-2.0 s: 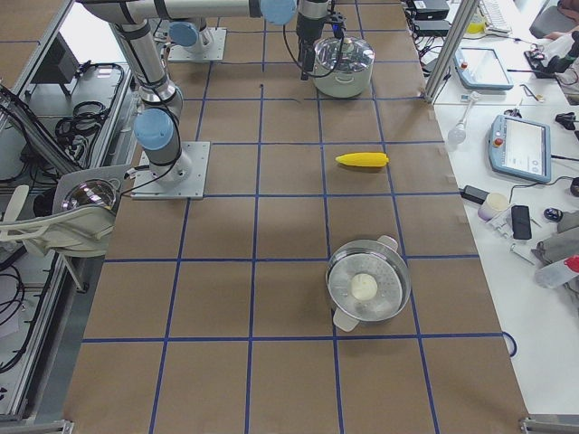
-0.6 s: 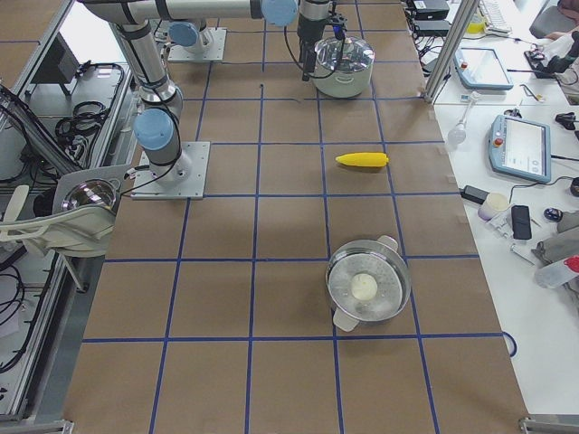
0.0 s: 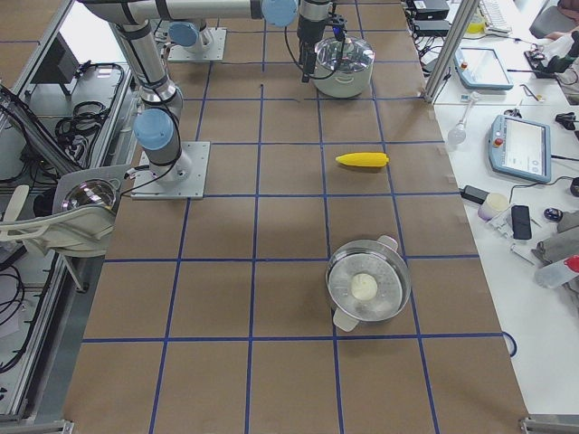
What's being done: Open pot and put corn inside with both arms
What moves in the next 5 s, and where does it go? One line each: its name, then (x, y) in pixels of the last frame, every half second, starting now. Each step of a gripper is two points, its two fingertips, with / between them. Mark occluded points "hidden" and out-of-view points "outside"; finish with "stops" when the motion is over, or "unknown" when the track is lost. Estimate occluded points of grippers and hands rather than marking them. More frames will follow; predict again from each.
glass pot lid: (345, 52) (345, 52) (345, 52) (345, 52) (345, 52) (345, 52) (346, 50) (342, 34) (337, 18) (332, 2) (327, 12)
robot's left gripper: outside outside outside/(331, 5) (345, 16)/(347, 28) (347, 33)/(350, 45) (345, 41)/(347, 51) (347, 39)/(348, 46) (351, 15)/(352, 22) outside outside (327, 9)/(327, 14)
robot's right gripper: (302, 66)/(305, 82) (300, 69)/(303, 85) (300, 69)/(303, 85) (303, 64)/(305, 80) (306, 65)/(308, 80) (298, 69)/(297, 84) (306, 68)/(305, 84) (319, 75)/(319, 91) (336, 85)/(337, 101) (355, 107)/(354, 124) (366, 138)/(363, 155)

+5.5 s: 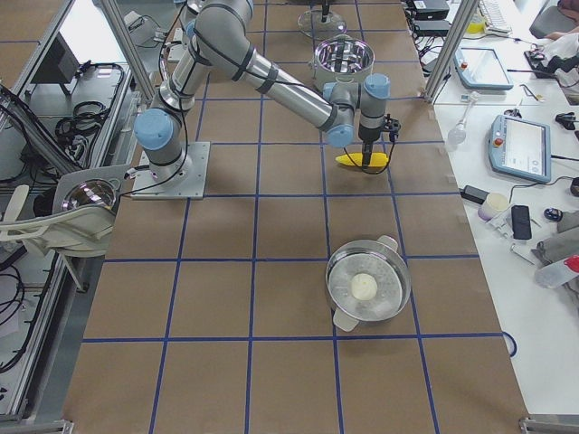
yellow corn cob: (363, 160) (366, 130) (369, 99) (372, 68) (356, 53) (349, 54) (347, 60) (345, 65) stops
robot's left gripper: (323, 17)/(324, 22) (319, 21)/(320, 26) (321, 12)/(322, 21) outside outside outside outside outside stops
robot's right gripper: (366, 151)/(364, 168) (367, 158)/(366, 168) (378, 137)/(378, 145) (377, 71)/(379, 77) (355, 51)/(357, 56) (348, 49)/(350, 54) (345, 43)/(352, 57) (342, 45)/(348, 59) (348, 58)/(352, 75) (337, 65)/(341, 83) (333, 64)/(336, 82)

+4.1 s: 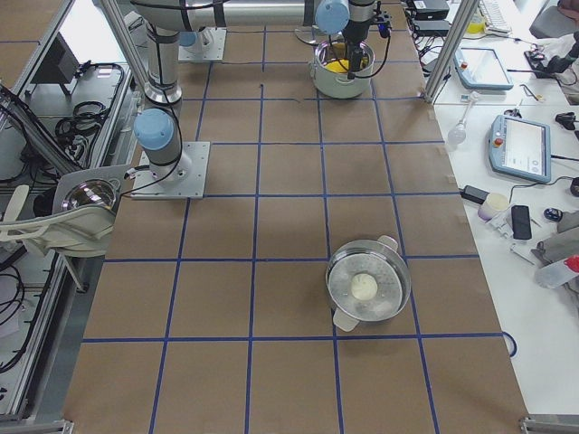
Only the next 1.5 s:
robot's right gripper: (347, 61)/(351, 78) (337, 65)/(340, 83) (331, 63)/(334, 81) (320, 60)/(322, 79)

